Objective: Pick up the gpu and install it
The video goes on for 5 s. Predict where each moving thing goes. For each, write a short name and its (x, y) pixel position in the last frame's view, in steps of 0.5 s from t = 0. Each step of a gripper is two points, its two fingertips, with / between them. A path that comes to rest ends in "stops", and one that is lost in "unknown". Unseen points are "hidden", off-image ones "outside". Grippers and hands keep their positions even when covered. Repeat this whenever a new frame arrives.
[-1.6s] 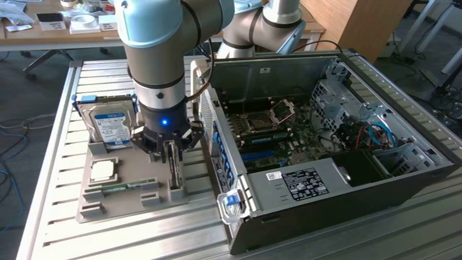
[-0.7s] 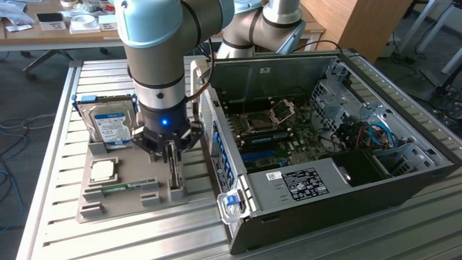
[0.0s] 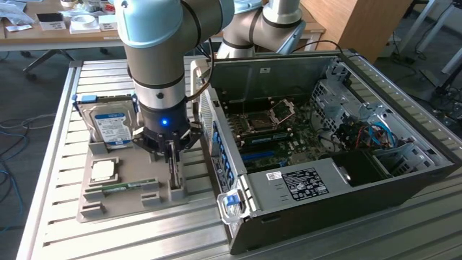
graphics card: (173, 164) (173, 164) (173, 164) (173, 163) (173, 163) (173, 158) (172, 153) (171, 148) (171, 143) (170, 136) (169, 129)
gripper: (176, 159)/(168, 160) (176, 159)/(168, 160) (176, 159)/(168, 160) (176, 159)/(168, 160) (176, 158)/(168, 159) (176, 155)/(168, 156) (175, 151)/(167, 152) (175, 145)/(166, 147) (174, 140)/(165, 141) (173, 132)/(164, 134) (173, 126)/(164, 127)

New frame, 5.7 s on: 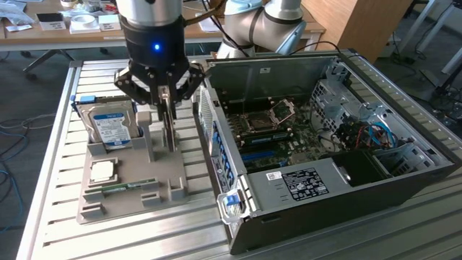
graphics card: (168, 118) (167, 110) (166, 102) (166, 96) (165, 92) (165, 90) (169, 89) (174, 88) (179, 88) (184, 87) (192, 86)
gripper: (172, 116)/(162, 117) (171, 109)/(161, 110) (171, 101)/(160, 103) (170, 95)/(159, 96) (170, 92)/(159, 93) (170, 90)/(159, 91) (170, 90)/(159, 91) (172, 89)/(162, 90) (179, 88)/(168, 89) (186, 87)/(176, 88) (195, 86)/(185, 87)

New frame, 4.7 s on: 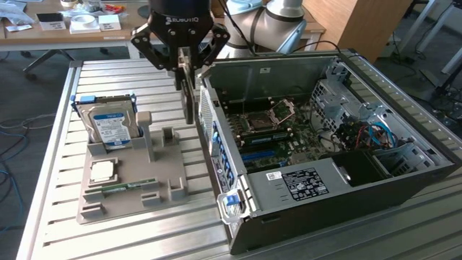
graphics card: (186, 87) (197, 86) (207, 85) (220, 85) (232, 84) (245, 83) (256, 83) (267, 81) (277, 79) (287, 78) (298, 76)
gripper: (190, 87)/(179, 88) (199, 85)/(189, 87) (209, 85)/(199, 85) (220, 83)/(211, 84) (233, 82)/(224, 83) (245, 81)/(236, 82) (257, 80)/(248, 81) (269, 78)/(260, 79) (280, 77)/(271, 78) (290, 76)/(282, 77) (301, 75)/(293, 76)

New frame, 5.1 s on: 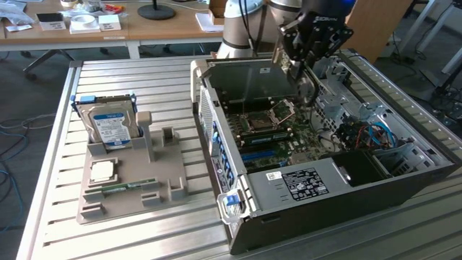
graphics card: (300, 76) (309, 73) (317, 70) (324, 68) (328, 66) (331, 66) (332, 67) (331, 69) (330, 71) stops
gripper: (302, 75)/(295, 75) (313, 73)/(305, 74) (322, 72)/(315, 73) (332, 71)/(324, 72) (335, 71)/(328, 72) (338, 71)/(331, 71) (338, 71)/(331, 72) (337, 75)/(330, 76) (335, 78)/(328, 79) stops

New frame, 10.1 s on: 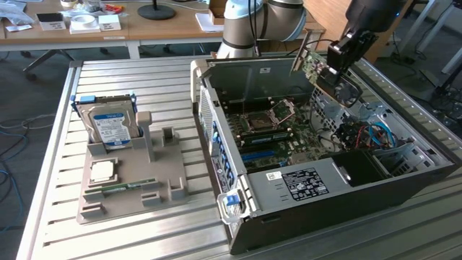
graphics card: (328, 75) (327, 76) (326, 76) (325, 77) (324, 77) (323, 78) (322, 78) stops

